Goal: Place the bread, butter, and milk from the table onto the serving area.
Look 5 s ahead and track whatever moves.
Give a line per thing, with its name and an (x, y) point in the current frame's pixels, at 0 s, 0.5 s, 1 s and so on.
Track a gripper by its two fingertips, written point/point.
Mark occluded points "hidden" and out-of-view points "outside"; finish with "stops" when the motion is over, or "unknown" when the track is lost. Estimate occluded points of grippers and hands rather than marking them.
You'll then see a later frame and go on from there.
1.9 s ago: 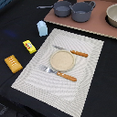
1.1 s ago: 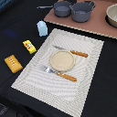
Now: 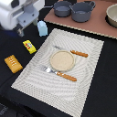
toy bread loaf: (14, 64) (14, 64) (14, 64) (14, 64) (14, 64) (14, 64) (14, 63) (19, 56) (30, 48) (43, 50) (56, 55)
gripper: (23, 31)/(35, 22) (11, 50)/(25, 40) (8, 56)/(22, 47) (8, 63)/(21, 54) (7, 67)/(20, 57) (7, 67)/(20, 57) (8, 65)/(17, 59) (13, 58)/(22, 52) (24, 47)/(34, 41) (38, 51)/(47, 45) (50, 55)/(58, 49)

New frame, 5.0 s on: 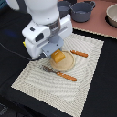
toy bread loaf: (56, 55) (64, 58) (67, 60) stops
gripper: (50, 55)/(58, 49) (59, 58)/(67, 52) (63, 58)/(71, 53) (60, 56)/(74, 47) (50, 48)/(64, 40) (40, 46)/(54, 39) (33, 43)/(47, 37) (27, 44)/(40, 37) (21, 45)/(35, 39) (21, 48)/(34, 43) (22, 49)/(35, 43)

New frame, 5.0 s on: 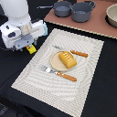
yellow butter box: (30, 47) (29, 47) (28, 45) (28, 49) (28, 54) (30, 59) (36, 68) (42, 77) (48, 85) (51, 88) (52, 88)
gripper: (22, 49)/(35, 43) (25, 47)/(31, 44) (24, 45)/(30, 42) (23, 46)/(30, 43) (22, 52)/(30, 49) (25, 59)/(33, 56) (30, 69)/(38, 65) (36, 77)/(44, 73) (43, 84)/(50, 80) (48, 88)/(55, 85) (50, 84)/(69, 77)

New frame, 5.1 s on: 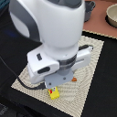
gripper: (51, 82)/(70, 75) (47, 66)/(67, 58) (43, 59)/(62, 52) (42, 56)/(60, 49) (42, 53)/(59, 46) (39, 41)/(55, 35) (36, 31)/(52, 24) (37, 21)/(50, 15) (41, 19)/(47, 10) (44, 21)/(43, 11) (45, 23)/(42, 14)

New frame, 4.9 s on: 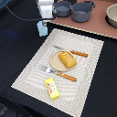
light blue milk carton: (42, 29) (42, 29) (42, 29) (42, 28) (45, 26) (52, 21) (60, 21) (67, 27) (70, 33) (70, 37) (71, 38)
gripper: (45, 22)/(42, 13) (46, 26)/(43, 17) (46, 30)/(42, 21) (45, 30)/(41, 23) (47, 29)/(43, 24) (54, 22)/(52, 17) (63, 21)/(60, 16) (71, 27)/(68, 22) (74, 35)/(71, 30) (72, 39)/(69, 33) (74, 36)/(74, 26)

